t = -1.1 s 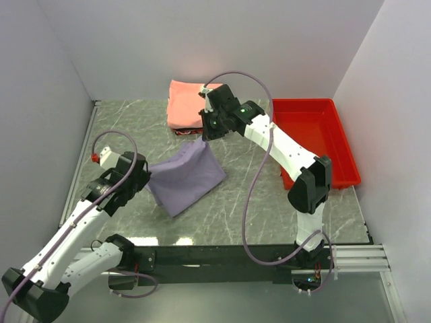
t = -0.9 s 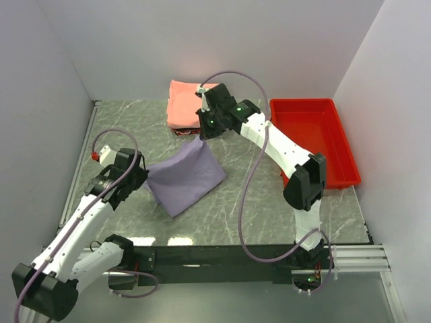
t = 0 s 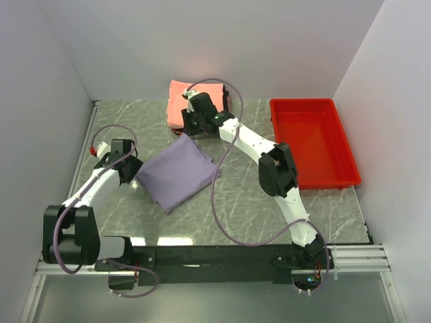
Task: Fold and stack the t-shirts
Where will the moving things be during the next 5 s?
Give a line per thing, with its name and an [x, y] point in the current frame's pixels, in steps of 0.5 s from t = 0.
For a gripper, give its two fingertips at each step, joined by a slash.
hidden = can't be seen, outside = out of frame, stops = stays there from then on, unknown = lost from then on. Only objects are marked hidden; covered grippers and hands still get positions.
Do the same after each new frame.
purple t-shirt: [178, 173] [178, 174] [178, 174] [178, 174] [177, 174] [175, 176] [171, 154] [174, 126] [189, 101] [195, 96] [196, 101]
robot's left gripper: [131, 176]/[138, 166] [129, 182]/[142, 163] [137, 197]/[148, 179] [143, 192]/[149, 181] [147, 188]/[149, 185] [145, 181]/[145, 181] [140, 163]/[140, 163] [141, 129]/[141, 129] [156, 95]/[156, 95] [165, 89]/[165, 89] [165, 95]/[170, 91]
robot's right gripper: [184, 132]/[189, 130] [185, 143]/[203, 137] [193, 155]/[210, 152] [191, 155]/[206, 153] [193, 160]/[198, 159] [192, 162]/[192, 162] [188, 140]/[188, 140] [195, 111]/[195, 111] [213, 93]/[213, 93] [218, 89]/[218, 89] [216, 95]/[222, 95]

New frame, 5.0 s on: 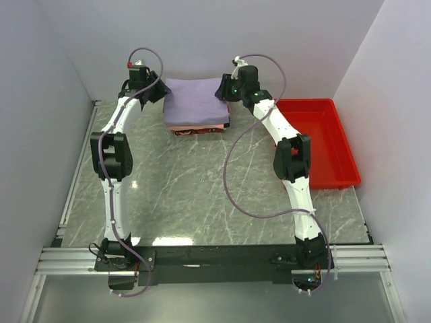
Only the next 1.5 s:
robot's left gripper: [164, 95]/[170, 90] [148, 87]/[164, 75] [141, 149]/[158, 135] [130, 174]/[146, 157]
robot's right gripper: [215, 95]/[223, 95] [229, 85]/[245, 87] [255, 127]/[274, 130] [270, 148]/[288, 156]

